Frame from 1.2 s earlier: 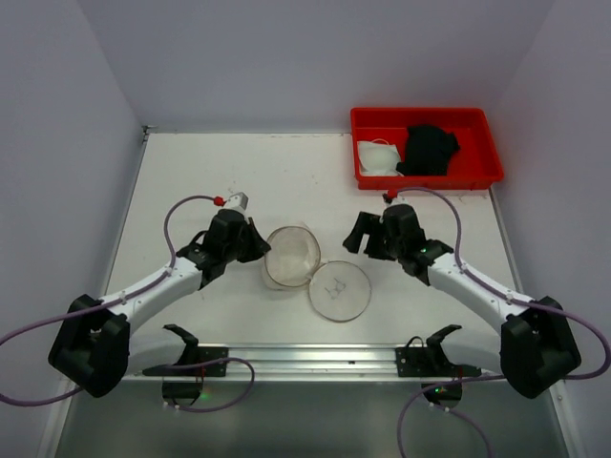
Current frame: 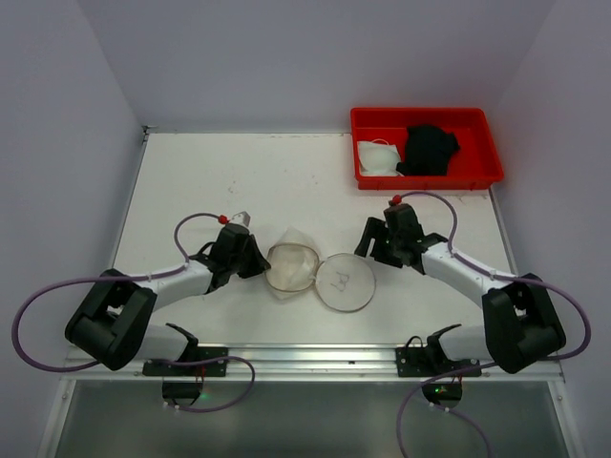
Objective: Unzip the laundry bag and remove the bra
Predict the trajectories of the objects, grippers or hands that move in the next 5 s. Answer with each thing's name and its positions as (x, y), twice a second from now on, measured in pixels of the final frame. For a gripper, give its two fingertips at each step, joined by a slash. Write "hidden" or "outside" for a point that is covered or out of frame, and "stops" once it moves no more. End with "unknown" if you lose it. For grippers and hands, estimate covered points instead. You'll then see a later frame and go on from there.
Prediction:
round white mesh laundry bag: (319, 273) (318, 267) (316, 255) (300, 246) (288, 254) (287, 260) (284, 261) (280, 259) (277, 258) (284, 248) (285, 246)
robot's left gripper: (269, 265)/(269, 265) (269, 264)/(269, 264) (273, 260)/(273, 260) (283, 260)/(283, 260) (276, 271)/(276, 271) (268, 277)/(271, 276) (260, 285)/(260, 285) (266, 278)/(266, 278) (250, 281)/(259, 278) (235, 275)/(247, 270) (217, 247)/(246, 236)
robot's right gripper: (356, 252)/(378, 258) (362, 275)/(365, 276) (362, 238)/(362, 238) (320, 225)/(320, 225) (268, 237)/(269, 237) (263, 262)/(263, 262) (261, 262)/(261, 263) (255, 268)/(258, 268) (251, 269)/(263, 270) (246, 242)/(272, 238) (340, 190)/(371, 192)

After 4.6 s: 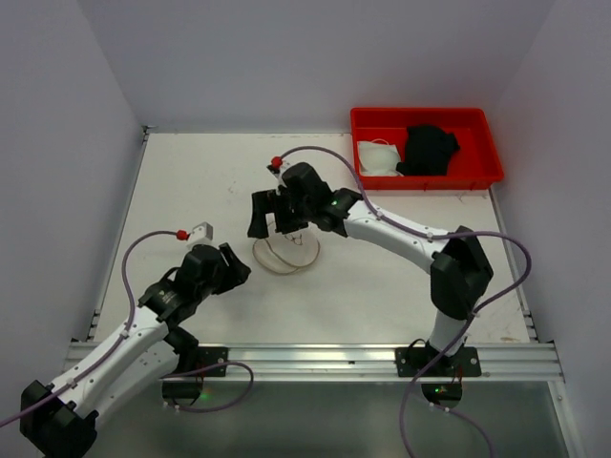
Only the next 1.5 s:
robot's left gripper: (232, 275)/(248, 268) (206, 236)/(236, 224) (144, 199)/(182, 186) (93, 219)/(135, 202)
robot's right gripper: (251, 233)/(278, 226) (375, 184)/(407, 191) (474, 189)/(514, 205) (500, 225)/(545, 235)

